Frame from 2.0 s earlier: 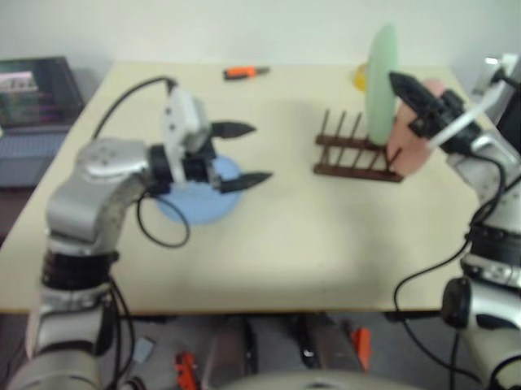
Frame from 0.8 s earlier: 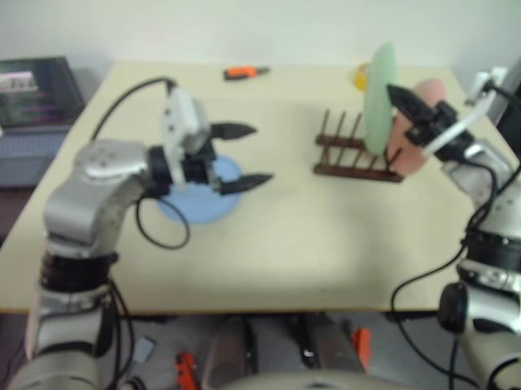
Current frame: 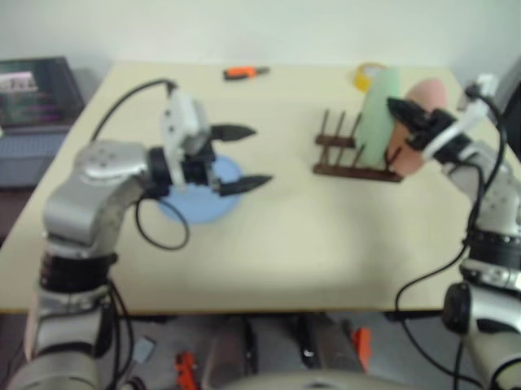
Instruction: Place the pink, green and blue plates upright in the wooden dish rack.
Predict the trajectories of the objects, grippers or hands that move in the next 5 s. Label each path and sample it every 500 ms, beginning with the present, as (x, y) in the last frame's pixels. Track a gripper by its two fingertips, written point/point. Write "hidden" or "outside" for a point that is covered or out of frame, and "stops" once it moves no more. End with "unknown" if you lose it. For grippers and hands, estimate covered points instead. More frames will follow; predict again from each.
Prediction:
blue plate: (199, 188) (199, 188) (199, 188) (197, 188) (204, 186) (200, 187) (207, 183) (203, 137) (209, 133) (209, 130) (219, 110)
left gripper: (257, 132)/(274, 177) (257, 132)/(274, 177) (256, 132)/(272, 177) (177, 114)/(204, 150) (178, 172)/(175, 177) (182, 191)/(179, 195) (173, 168)/(173, 172) (168, 113)/(168, 118) (173, 107)/(172, 112) (170, 105)/(169, 110) (157, 98)/(165, 110)
right gripper: (387, 100)/(391, 98) (385, 93)/(408, 89) (400, 92)/(429, 79) (342, 141)/(356, 106) (278, 172)/(291, 145) (279, 176)/(292, 149) (278, 181)/(290, 153) (221, 193)/(225, 156) (221, 190)/(223, 164) (225, 182)/(225, 170) (232, 159)/(233, 154)

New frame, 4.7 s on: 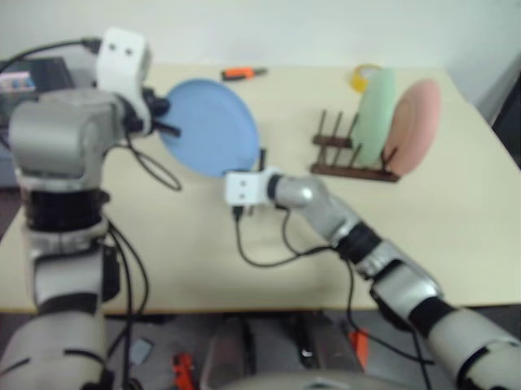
blue plate: (209, 128) (226, 98) (242, 68) (287, 45) (338, 47) (335, 79) (334, 90) (334, 101) (334, 108) (334, 116) (334, 119)
left gripper: (170, 103)/(169, 108) (148, 94)/(162, 111) (126, 85)/(156, 114) (128, 94)/(163, 128) (153, 118)/(183, 149) (158, 123)/(186, 154) (160, 126)/(188, 156) (164, 129)/(191, 158) (165, 130)/(192, 159) (166, 130)/(193, 159) (155, 135)/(183, 164)
right gripper: (226, 175)/(226, 169) (235, 148)/(237, 143) (244, 122)/(248, 118) (280, 86)/(285, 83) (325, 68)/(330, 67) (323, 98)/(327, 96) (324, 109)/(329, 107) (325, 119)/(330, 117) (326, 122)/(337, 118) (328, 126)/(345, 119) (362, 137)/(381, 127)

